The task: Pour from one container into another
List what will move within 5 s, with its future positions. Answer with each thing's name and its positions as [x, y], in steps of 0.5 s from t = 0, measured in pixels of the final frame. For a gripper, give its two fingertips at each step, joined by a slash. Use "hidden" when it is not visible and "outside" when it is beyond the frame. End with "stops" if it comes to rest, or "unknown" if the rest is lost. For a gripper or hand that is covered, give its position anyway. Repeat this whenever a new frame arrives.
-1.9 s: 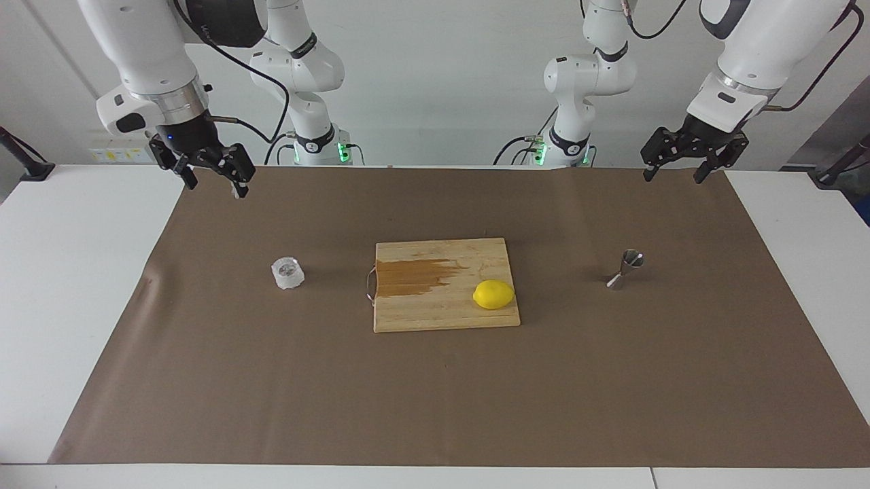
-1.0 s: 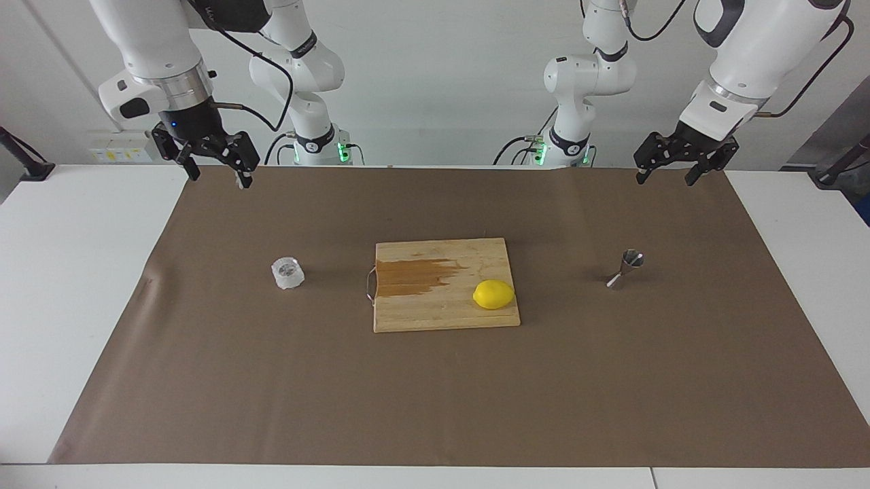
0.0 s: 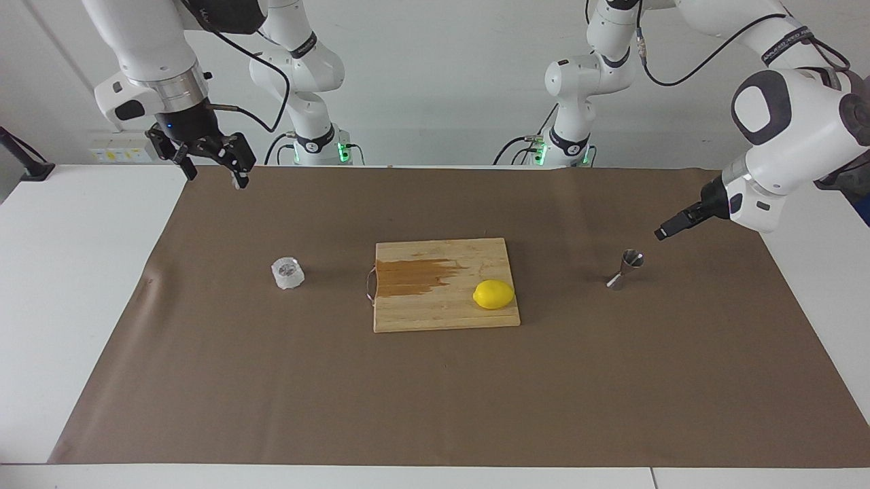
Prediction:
metal jigger: [625, 269] [625, 269] [625, 269] [625, 269] [625, 269] [625, 269] [625, 269] [624, 269] [620, 269] [608, 264] [546, 261]
robot's left gripper: [665, 256]/[672, 232] [660, 273]/[643, 242] [650, 269]/[625, 239] [646, 269]/[620, 241] [646, 271]/[620, 243] [642, 273]/[615, 246] [640, 272]/[619, 251] [636, 270]/[621, 255] [634, 270]/[620, 255] [622, 263]/[609, 247] [557, 261]/[545, 242]

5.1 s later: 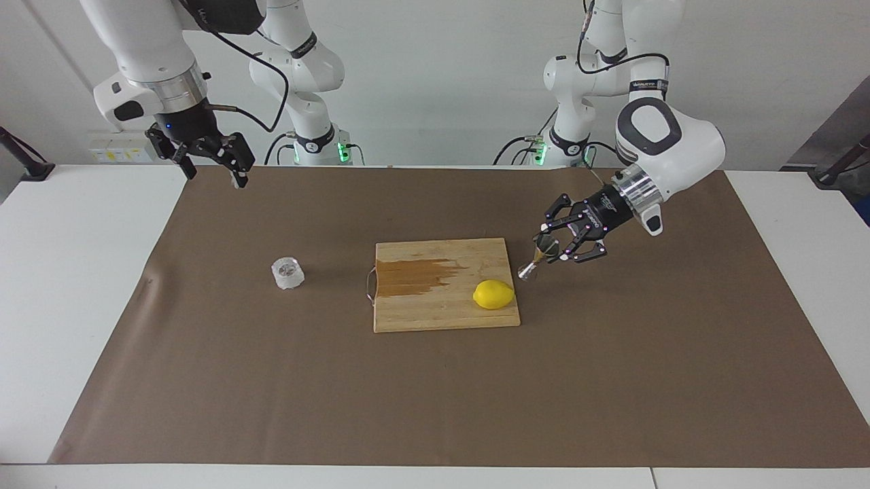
metal jigger: [537, 261] [508, 259] [439, 258] [414, 266] stops
robot's left gripper: [552, 262]/[539, 243] [496, 266]/[480, 249] [446, 259]/[430, 245] [420, 269]/[406, 256] [419, 269]/[400, 251] [428, 260]/[398, 235] [465, 277]/[436, 248] [507, 285]/[498, 255] [562, 295]/[561, 269] [611, 291]/[626, 270] [618, 271]/[659, 263]
robot's right gripper: [194, 175]/[242, 183] [192, 175]/[241, 183] [192, 175]/[240, 183] [196, 176]/[245, 183] [195, 179]/[245, 181] [202, 199]/[253, 189] [217, 215]/[257, 189] [255, 248]/[273, 215] [260, 280]/[270, 247] [276, 286]/[282, 255] [280, 286]/[286, 255]

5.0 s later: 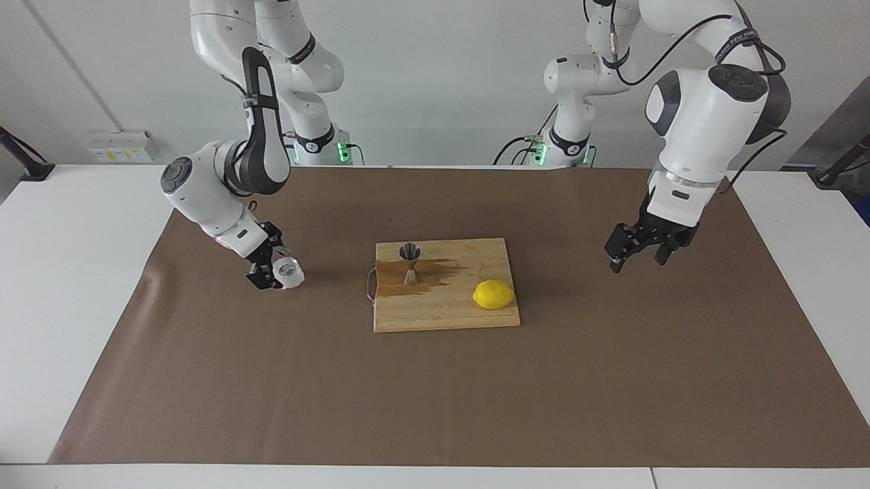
small clear glass: [287, 273] [287, 273] [287, 273] [287, 274] [298, 272] [351, 262] [363, 260] [381, 257] stops
robot's left gripper: [618, 271]/[659, 263] [623, 216]/[671, 215] [625, 201]/[672, 198] [635, 191]/[681, 187] [641, 192]/[686, 187] stops
robot's right gripper: [280, 286]/[286, 255] [290, 291]/[295, 261] [291, 291]/[296, 265] [291, 290]/[294, 274] [320, 285]/[324, 268] [353, 280]/[358, 262] [370, 277]/[374, 260] [381, 274]/[383, 258] stops

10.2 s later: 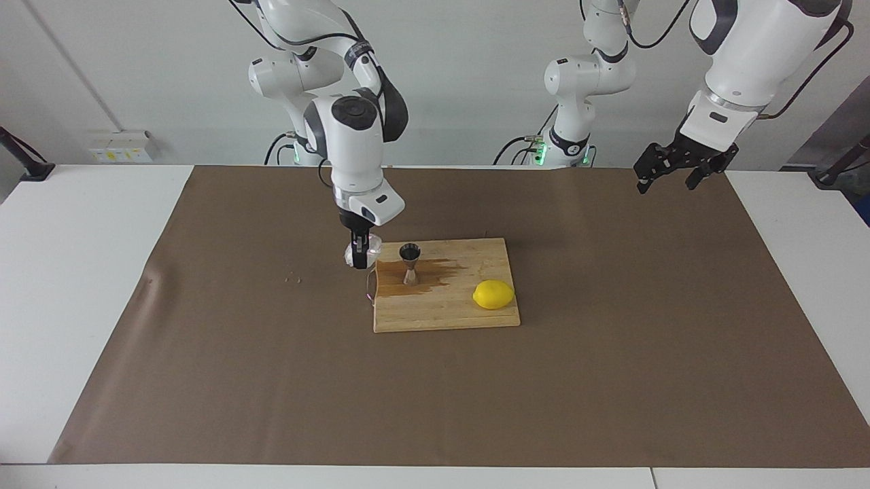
small clear glass: [363, 251] [343, 255] [307, 258] [290, 265] stops
robot's right gripper: [356, 270]/[357, 253] [324, 275]/[326, 257] [299, 274]/[300, 257] [292, 279]/[294, 263] [291, 283]/[292, 267] [289, 288]/[292, 261] [280, 277]/[286, 247] [272, 258]/[293, 227] [282, 254]/[315, 224] [291, 240]/[336, 216] [266, 225]/[316, 214]

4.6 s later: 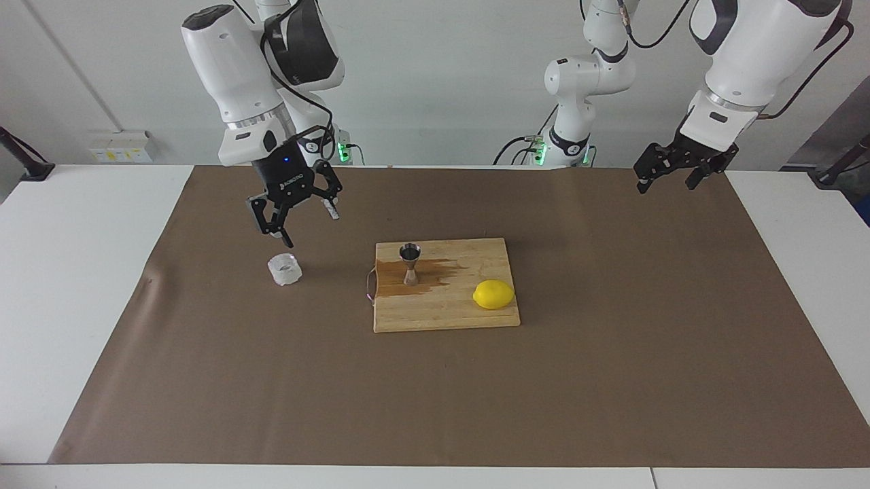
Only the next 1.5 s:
robot's right gripper: [286, 234]/[334, 213] [249, 220]/[301, 214] [213, 205]/[262, 208] [209, 208]/[256, 213]

